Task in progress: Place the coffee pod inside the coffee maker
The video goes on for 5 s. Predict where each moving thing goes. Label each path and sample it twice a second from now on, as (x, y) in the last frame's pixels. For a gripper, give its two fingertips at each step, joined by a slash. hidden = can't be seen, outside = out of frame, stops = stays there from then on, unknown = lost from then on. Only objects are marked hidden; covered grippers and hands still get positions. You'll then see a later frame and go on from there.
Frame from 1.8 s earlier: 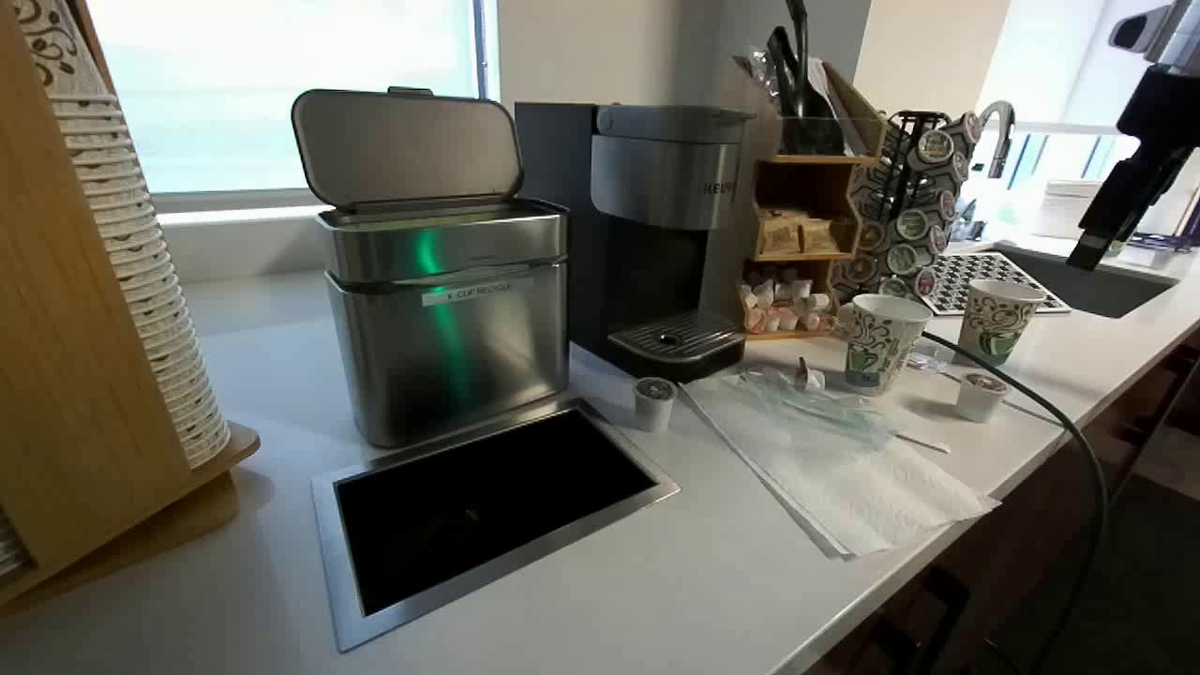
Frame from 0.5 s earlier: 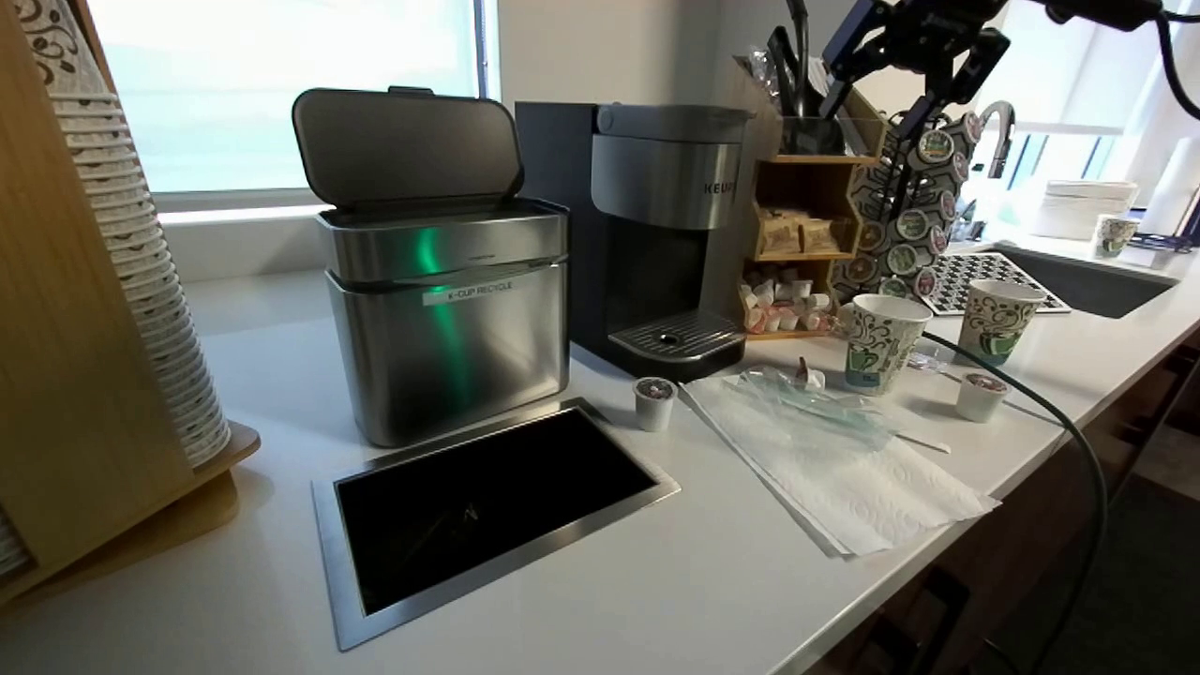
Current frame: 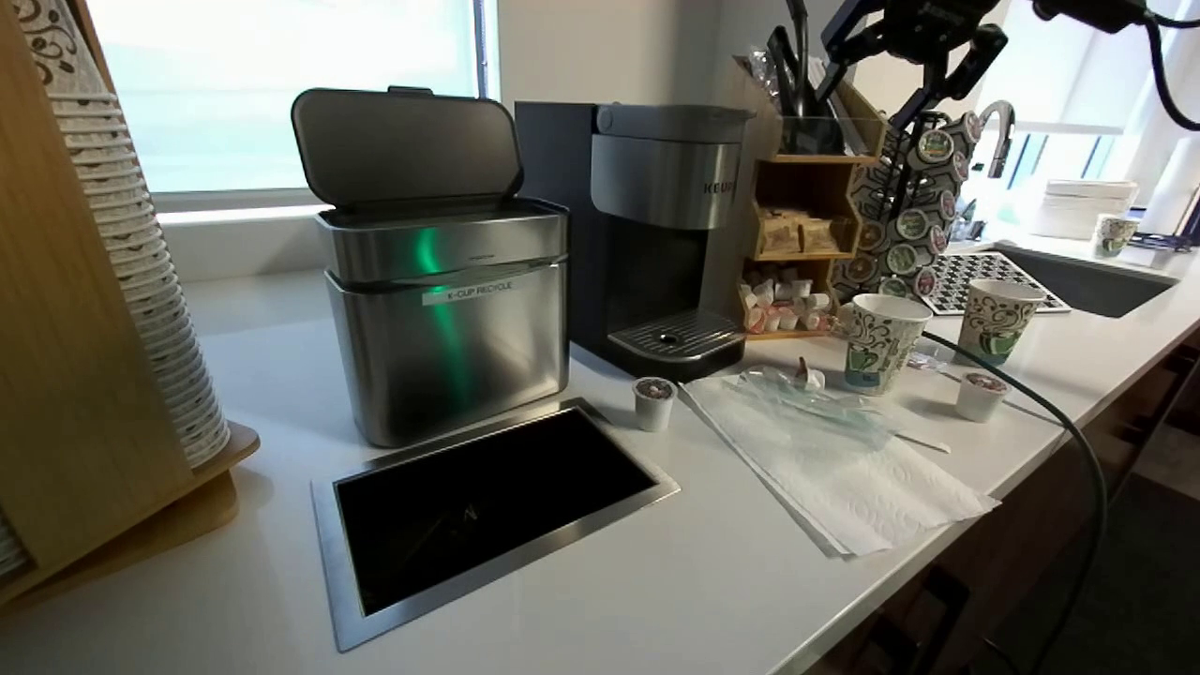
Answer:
gripper: (895, 125)/(823, 101) (873, 130)/(808, 74) (861, 119)/(805, 54) (781, 129)/(740, 52) (761, 139)/(723, 59) (746, 97)/(713, 11) (744, 83)/outside (724, 84)/outside (731, 79)/outside (744, 82)/outside (748, 99)/outside

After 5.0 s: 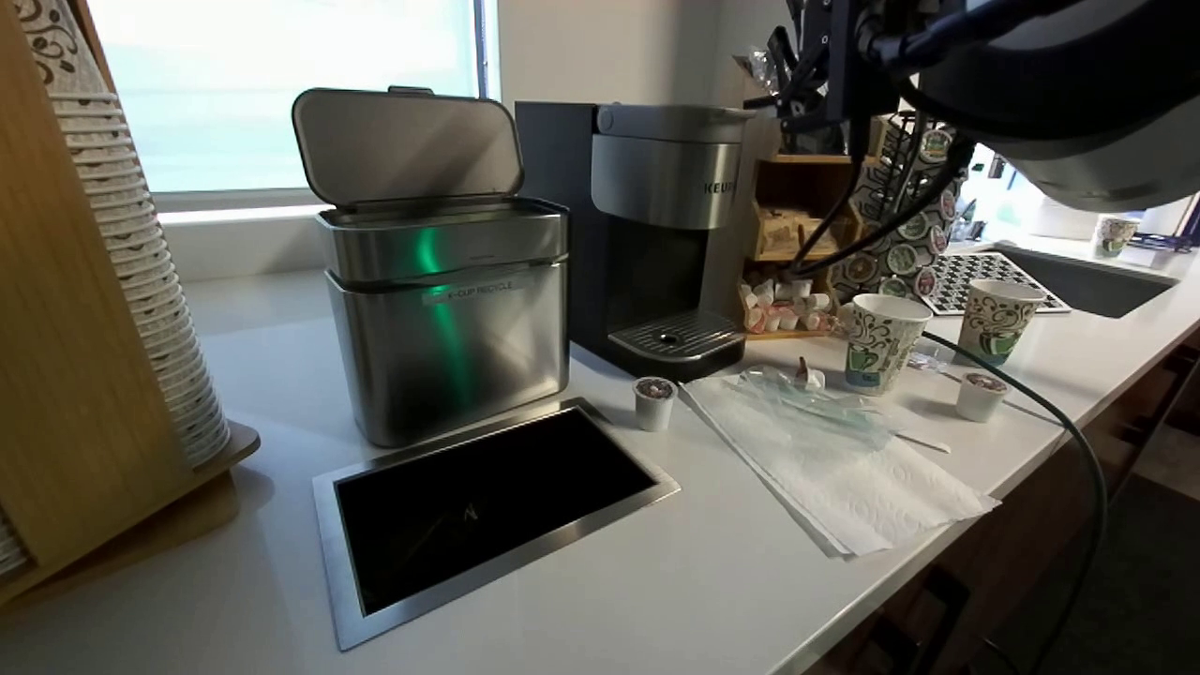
coffee maker lid with silver handle: (671, 124) (671, 124) (672, 111) (673, 98) (669, 73) (641, 67) stops
gripper: (748, 99)/outside (752, 111)/(752, 9) (738, 118)/(737, 22) (719, 121)/(718, 28) (712, 12)/outside outside outside (893, 55)/outside (890, 109)/(850, 29) (847, 225)/(794, 156) (923, 297)/(844, 249)

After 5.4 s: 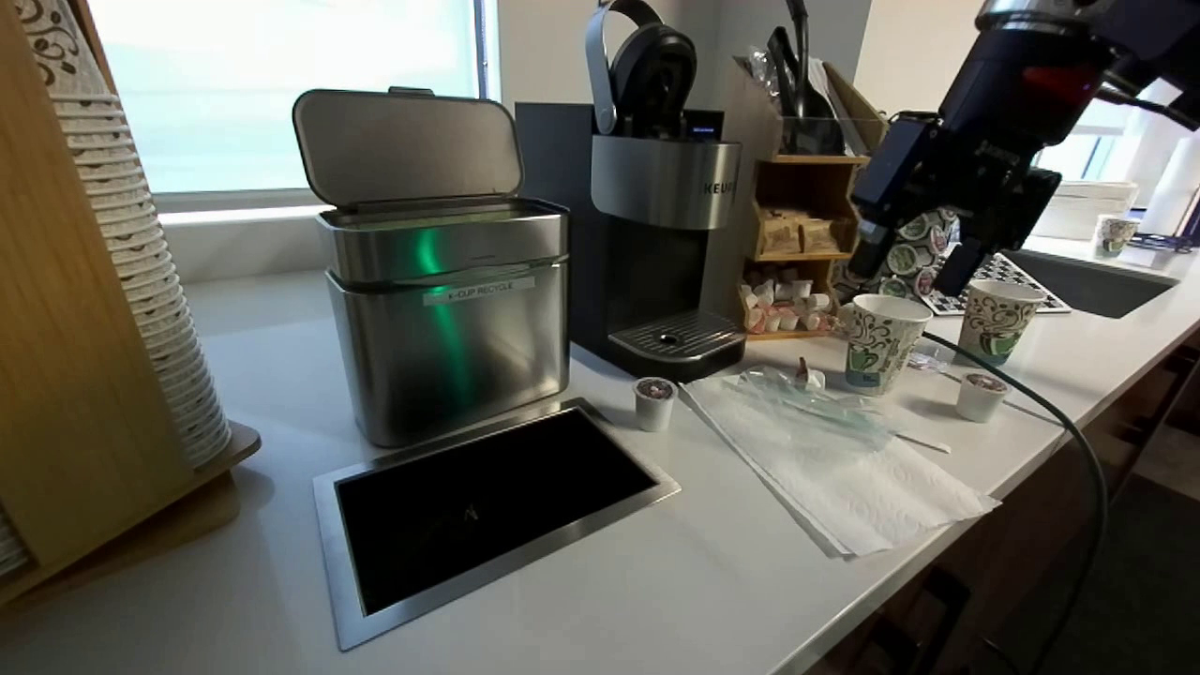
white coffee pod: (654, 403) (654, 403) (654, 403) (654, 403) (654, 403) (654, 403) (654, 403) (651, 399) (635, 378) (634, 329) (664, 227)
gripper: (940, 291)/(863, 276) (894, 259)/(825, 259) (795, 302)/(731, 309) (731, 335)/(669, 347) (731, 346)/(670, 361) (715, 378)/(658, 398) (693, 373)/(636, 398) (679, 383)/(633, 403) (667, 382)/(633, 396) (638, 295)/(599, 304) (722, 43)/(679, 32)

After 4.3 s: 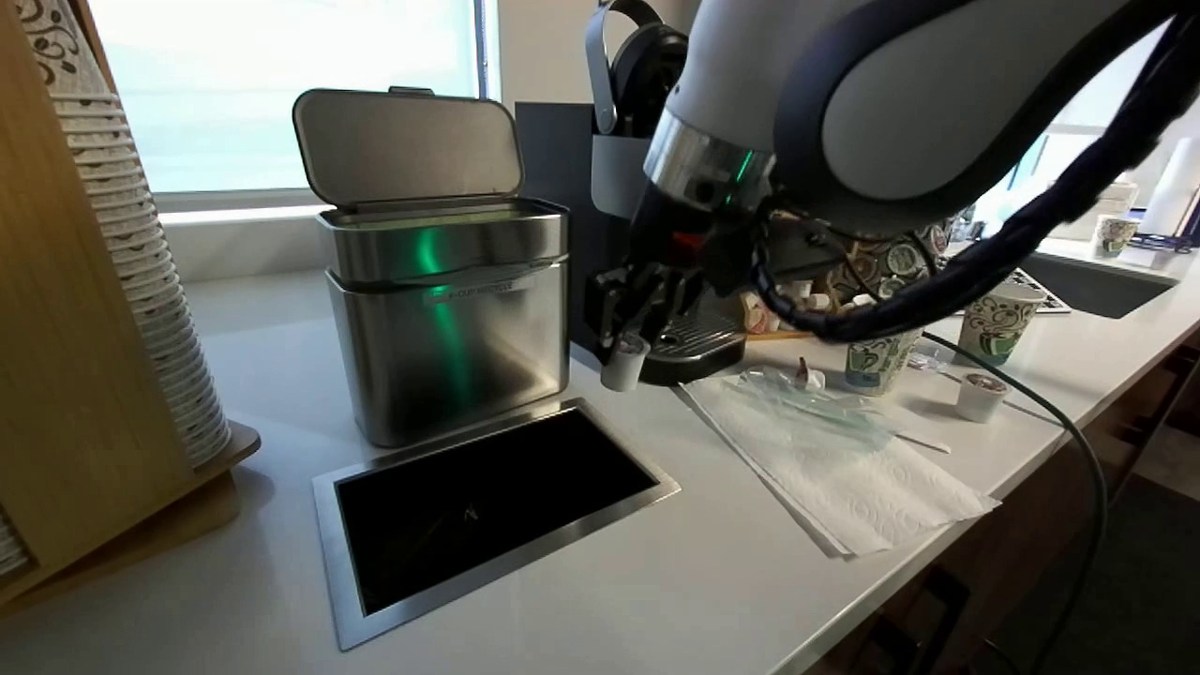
white coffee pod: (624, 364) (654, 261) (683, 158) (710, 61) (708, 47) (718, 46) (741, 62) (731, 80) (715, 100) (699, 119) (698, 129)
gripper: (641, 344)/(604, 355) (682, 139)/(639, 136) outside (735, 53)/(691, 36) (734, 31)/(691, 13) (765, 32)/(721, 16) (776, 51)/(732, 40) (742, 83)/(701, 71) (727, 101)/(686, 90) (722, 111)/(682, 101) (726, 120)/(681, 112)

